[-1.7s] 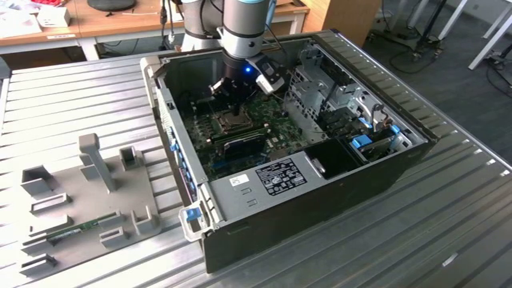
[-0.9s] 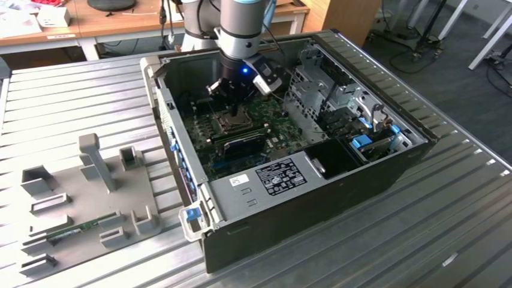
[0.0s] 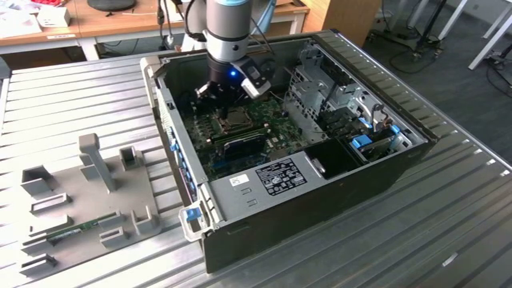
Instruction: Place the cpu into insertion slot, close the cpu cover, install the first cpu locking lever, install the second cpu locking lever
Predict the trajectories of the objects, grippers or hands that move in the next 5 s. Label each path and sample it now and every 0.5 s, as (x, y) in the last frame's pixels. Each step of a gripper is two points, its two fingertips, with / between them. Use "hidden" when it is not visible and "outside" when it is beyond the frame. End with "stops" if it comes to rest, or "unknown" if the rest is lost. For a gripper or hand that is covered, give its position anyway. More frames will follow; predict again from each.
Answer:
black robot gripper: (222, 118)/(226, 118) (216, 119)/(220, 118) (214, 119)/(217, 118) (213, 116)/(216, 115) (213, 113)/(216, 112) (212, 111)/(216, 111) (212, 110)/(215, 109) stops

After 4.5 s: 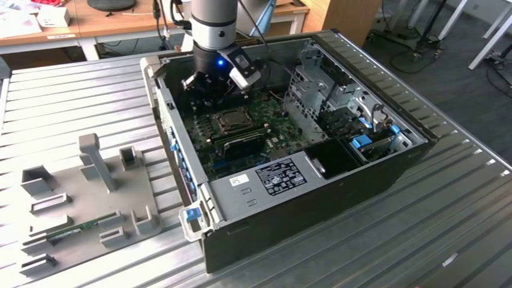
black robot gripper: (212, 106)/(215, 106) (211, 106)/(214, 106) (210, 106)/(213, 106) (209, 106)/(212, 106) (208, 107)/(212, 106) (207, 107)/(211, 106) (207, 107)/(210, 106) (206, 107)/(209, 106) (204, 106)/(207, 105) stops

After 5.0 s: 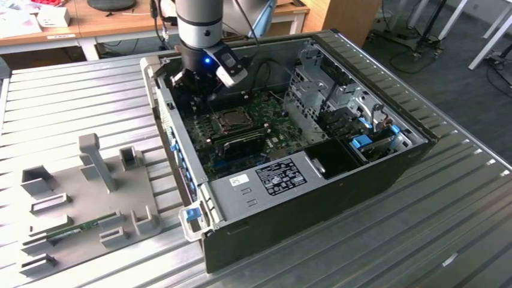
metal CPU locking lever: (210, 102) (210, 102) (210, 102) (210, 102) (210, 102) (211, 101) (212, 100) (215, 99) (221, 99) (225, 100) (226, 101)
black robot gripper: (202, 104)/(205, 103) (201, 103)/(204, 102) (200, 102)/(204, 101) (200, 102)/(203, 101) (201, 102)/(204, 101) (202, 101)/(205, 100) (204, 100)/(208, 100) (207, 99)/(211, 99) (210, 99)/(213, 98) stops

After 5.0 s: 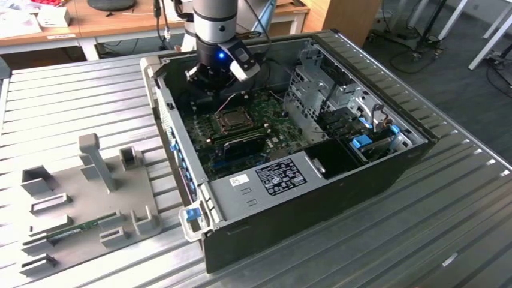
black robot gripper: (214, 98)/(217, 98) (216, 98)/(219, 98) (217, 98)/(221, 98) (219, 99)/(222, 98) (221, 100)/(224, 99) (222, 101)/(225, 100) stops

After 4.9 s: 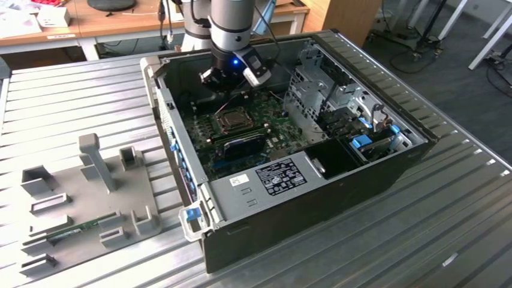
black robot gripper: (226, 102)/(229, 101) (226, 103)/(229, 103) (226, 104)/(230, 104) (227, 105)/(230, 105) (227, 107)/(231, 106) (228, 108)/(232, 107) (229, 108)/(232, 108) stops

